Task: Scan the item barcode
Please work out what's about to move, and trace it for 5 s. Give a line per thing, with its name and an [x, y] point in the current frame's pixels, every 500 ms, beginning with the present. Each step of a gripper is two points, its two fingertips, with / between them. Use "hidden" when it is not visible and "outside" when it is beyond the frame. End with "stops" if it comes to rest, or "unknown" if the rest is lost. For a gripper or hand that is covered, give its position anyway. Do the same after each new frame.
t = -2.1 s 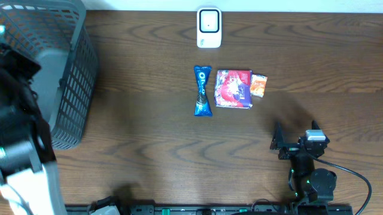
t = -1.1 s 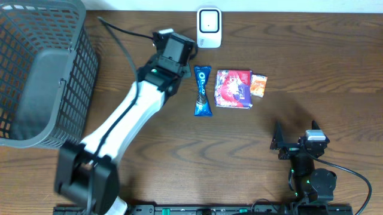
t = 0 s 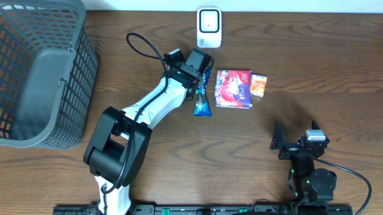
left gripper: [191, 82]/[180, 74] [187, 76]/[163, 55] [157, 107]/[132, 75] [156, 112]/[131, 81] stops
right gripper: [278, 122]/[314, 121] [278, 122]/[314, 121] [278, 122]/[314, 121] [278, 122]/[314, 121] [270, 124]/[297, 116] [265, 109]/[276, 110] [262, 93]/[266, 100] [260, 85]/[263, 90] [259, 85]/[261, 89] [258, 87]/[260, 90] [260, 88]/[262, 90]

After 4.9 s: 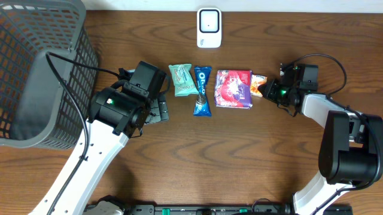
red and purple square pack: [233, 89] [233, 89] [233, 89] [233, 89] [233, 89] [233, 89] [233, 89] [240, 86] [259, 77] [257, 77] [240, 84]
small orange packet: [258, 85] [269, 84] [280, 84] [283, 86] [281, 89] [282, 89] [282, 89] hidden hidden [282, 89] hidden
right gripper: [258, 88]/[260, 90] [270, 88]/[272, 90] [283, 87]/[285, 89] [286, 88]/[288, 91] [281, 88]/[285, 91] [260, 69]/[266, 73] [242, 85]/[247, 88] [244, 86]/[246, 88] [256, 73]/[258, 76] [249, 75]/[247, 79] [234, 74]/[238, 76]

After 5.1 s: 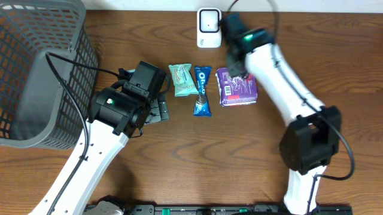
red and purple square pack: [236, 86] [236, 86] [235, 84] [235, 84] [231, 85] [231, 85] [232, 85] [233, 85] [249, 64] [265, 37] [259, 71]
right gripper: [231, 73]/[237, 75] [241, 78]/[246, 79] [238, 82]/[243, 84] [242, 72]/[247, 75] [239, 72]/[244, 75] [239, 72]/[245, 74] [235, 76]/[241, 78] [240, 80]/[243, 82] [253, 62]/[254, 64] [262, 39]/[259, 42] [252, 69]/[250, 72]

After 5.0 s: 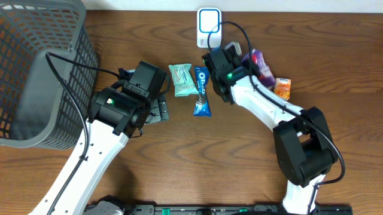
red and purple square pack: [259, 71] [239, 82] [242, 90] [242, 90] [235, 87] [234, 67] [235, 67] [234, 67] [232, 48] [230, 17] [214, 21]
right gripper: [252, 69]/[250, 72] [236, 79]/[231, 85] [240, 72]/[246, 74] [248, 84]/[254, 85] [243, 82]/[247, 83] [245, 53]/[249, 57] [242, 58]/[250, 64] [240, 64]/[244, 67] [238, 46]/[241, 49] [239, 15]/[241, 18] [221, 22]/[223, 25]

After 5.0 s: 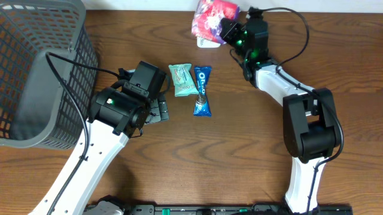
red and purple square pack: [214, 21] [210, 16] [227, 14] [304, 29] [357, 53] [371, 75] [382, 94] stops
small orange packet: hidden hidden [282, 89] [282, 89] [282, 89] [282, 89] [282, 89] [282, 89] [282, 89] [273, 88] [263, 87]
right gripper: [221, 22]/[223, 25] [218, 16]/[218, 19] [234, 14]/[235, 17] [310, 32]/[312, 35] [360, 56]/[362, 59] [369, 75]/[373, 78] [360, 87]/[365, 90] [289, 73]/[298, 78] [278, 86]/[286, 90] [269, 87]/[276, 91] [261, 86]/[267, 88]

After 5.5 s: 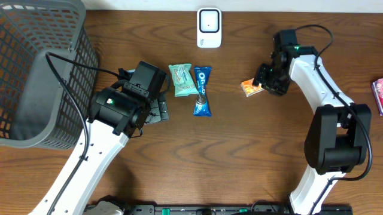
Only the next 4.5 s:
small orange packet: [253, 87] [251, 83] [250, 81] [251, 81] [251, 81] [252, 78] [247, 74] [227, 77] [221, 90] [222, 87]
right gripper: [253, 84]/[259, 85] [251, 87]/[253, 88] [251, 84]/[254, 86] [254, 79]/[260, 85] [252, 82]/[256, 87] [253, 80]/[255, 82] [250, 78]/[251, 80] [232, 79]/[233, 81] [226, 90]/[227, 91] [227, 85]/[227, 87]

